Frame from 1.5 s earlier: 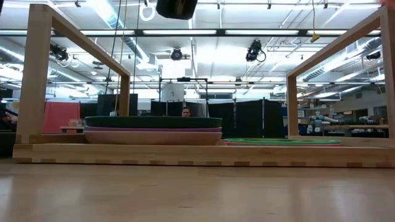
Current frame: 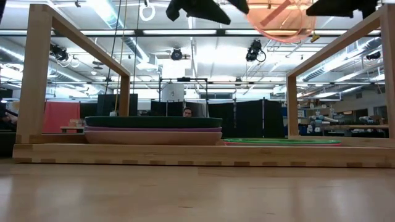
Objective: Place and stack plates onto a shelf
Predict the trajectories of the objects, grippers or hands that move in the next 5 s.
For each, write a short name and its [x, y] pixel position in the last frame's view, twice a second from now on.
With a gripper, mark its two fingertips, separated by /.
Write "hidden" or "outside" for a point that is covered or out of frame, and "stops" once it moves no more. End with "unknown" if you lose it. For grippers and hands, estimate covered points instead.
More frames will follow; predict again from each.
translucent orange plate: [280, 10] [275, 19] [271, 27] [268, 32] [267, 32] [266, 33] [265, 34] [267, 33] [271, 33] [285, 27] [298, 12]
robot's left gripper: [230, 21]/[248, 10] [224, 36]/[240, 29] [222, 42]/[236, 36] [229, 40]/[235, 37] [232, 39]/[233, 38] [231, 39]/[232, 39] [232, 39]/[232, 39] [233, 38]/[233, 38] [234, 39]/[234, 39] [242, 38]/[242, 38] [251, 27]/[251, 26]
robot's right gripper: [307, 13]/[307, 13] [298, 27]/[298, 27] [297, 28]/[298, 28] [297, 28]/[298, 28] [297, 28]/[298, 28] [294, 26]/[294, 27] [292, 25]/[294, 27] [284, 19]/[291, 26] outside/[303, 9] outside outside

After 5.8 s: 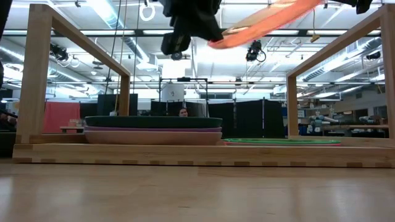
translucent orange plate: [272, 18] [284, 67] [281, 111] [288, 114] [287, 125] [282, 129] [282, 138] stops
robot's left gripper: [221, 40]/[221, 39] [230, 76]/[230, 75] [231, 107]/[232, 106] [236, 112]/[237, 112] [236, 113]/[239, 110] [233, 115]/[243, 107] [230, 112]/[240, 103] [218, 50]/[224, 37] [150, 23]/[153, 13] [101, 48]/[102, 43] [66, 92]/[64, 89]

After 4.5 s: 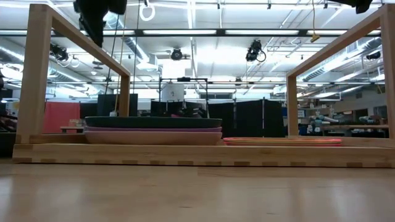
translucent orange plate: [283, 141] [283, 141] [283, 141] [283, 141] [283, 141] [283, 141] [284, 141] [293, 141] [302, 141] stops
dark green plate: [9, 144] [9, 144] [9, 144] [9, 144] [9, 144] [9, 144] [12, 143] [27, 134] [41, 126] [82, 106] [125, 87]
wooden shelf: [209, 111] [209, 111] [209, 111] [209, 111] [209, 111] [209, 111] [210, 111] [220, 111] [229, 112] stops
robot's left gripper: [101, 48]/[102, 43] [66, 92]/[64, 89] [69, 114]/[67, 112] [72, 126]/[70, 124] [59, 140]/[57, 139] [58, 141]/[57, 140] [56, 140]/[56, 140] [56, 138]/[56, 138] [53, 113]/[53, 113] [86, 82]/[86, 82] [109, 64]/[109, 64]

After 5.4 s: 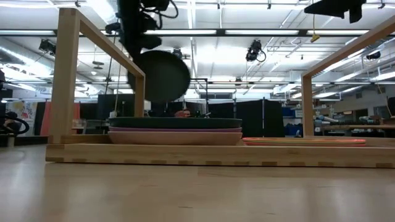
dark green plate: [159, 77] [178, 63] [196, 48] [215, 34] [217, 32] [219, 32] [220, 33] [222, 35] [219, 38] [217, 41] [207, 35]
robot's left gripper: [136, 62]/[137, 62] [171, 51]/[171, 50] [182, 40]/[182, 40] [184, 34]/[184, 34] [185, 33]/[185, 33] [185, 32]/[186, 32] [188, 32]/[189, 31] [188, 31]/[192, 30] [187, 32]/[193, 30] [182, 19]/[187, 15] outside
robot's right gripper: outside/[304, 10] [288, 12]/[297, 21] [270, 19]/[277, 27] [254, 27]/[262, 35] [244, 31]/[253, 41] [244, 40]/[250, 48] [248, 45]/[249, 46] [250, 47]/[251, 47] [256, 53]/[257, 54] [252, 52]/[253, 52] [235, 41]/[236, 42]

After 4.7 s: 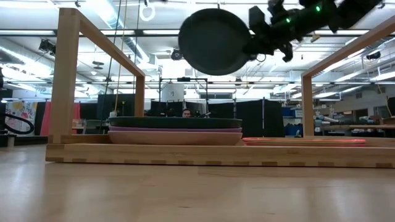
dark green plate: [215, 42] [202, 30] [188, 49] [180, 77] [175, 98] [176, 108] [178, 111] [175, 118] stops
robot's left gripper: [168, 3]/outside outside [98, 3]/outside [96, 18]/[93, 10] [97, 16]/[94, 8] [97, 16]/[94, 8] [97, 16]/[94, 8] [97, 16]/[94, 8] [98, 14]/[95, 5] outside outside
robot's right gripper: [244, 50]/[245, 51] [231, 37]/[232, 38] [221, 60]/[222, 62] [216, 97]/[217, 98] [215, 105]/[217, 108] [214, 103]/[217, 109] [211, 100]/[218, 110] [209, 100]/[214, 110] [210, 98]/[213, 108] [209, 58]/[210, 67] outside

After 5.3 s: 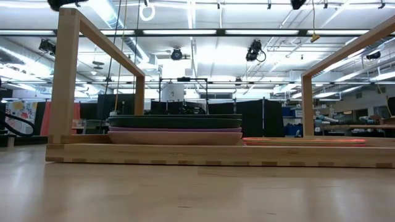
robot's left gripper: outside [89, 15]/[88, 10] [94, 23]/[90, 18] [105, 50]/[103, 47] [107, 66]/[105, 63] [107, 68]/[106, 65] [107, 69]/[105, 66] [107, 69]/[105, 66] [107, 69]/[105, 66] [107, 68]/[106, 66] [108, 63]/[107, 60]
robot's right gripper: outside outside outside outside outside outside [305, 30]/[305, 30] [303, 51]/[302, 51] [303, 62]/[303, 63] [302, 50]/[302, 50] [302, 47]/[302, 47]

